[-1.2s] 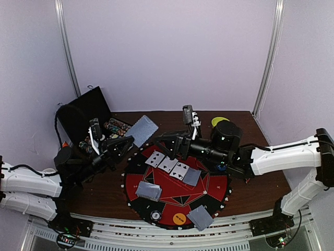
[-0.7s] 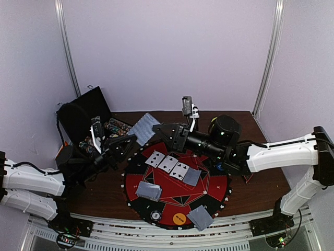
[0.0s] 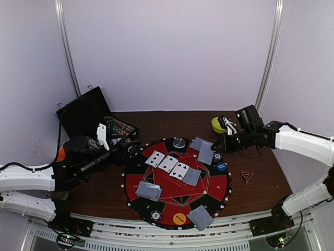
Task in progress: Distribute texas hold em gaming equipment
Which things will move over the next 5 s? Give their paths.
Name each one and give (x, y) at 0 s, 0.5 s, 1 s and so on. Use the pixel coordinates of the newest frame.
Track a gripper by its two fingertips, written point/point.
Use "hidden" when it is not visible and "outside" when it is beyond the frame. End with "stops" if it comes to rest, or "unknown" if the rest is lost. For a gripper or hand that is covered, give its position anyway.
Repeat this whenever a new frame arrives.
blue-backed playing card: (206, 153) (209, 183) (206, 182) stops
left gripper: (140, 144)/(134, 140) (140, 155)/(134, 148) (139, 156)/(133, 149) (139, 156)/(132, 149) (138, 161)/(134, 154) (137, 186)/(144, 178) (127, 192)/(138, 190) (111, 165)/(109, 163) (98, 149)/(86, 146) (93, 150)/(82, 148) (92, 150)/(80, 147)
right gripper: (212, 148)/(213, 146) (214, 177)/(214, 175) (213, 178)/(213, 176) (212, 178)/(212, 176) (212, 175)/(211, 172) (208, 160)/(207, 153) (211, 158)/(210, 149) (237, 146)/(238, 137) (254, 142)/(257, 133) (250, 153)/(253, 142) (247, 152)/(248, 139)

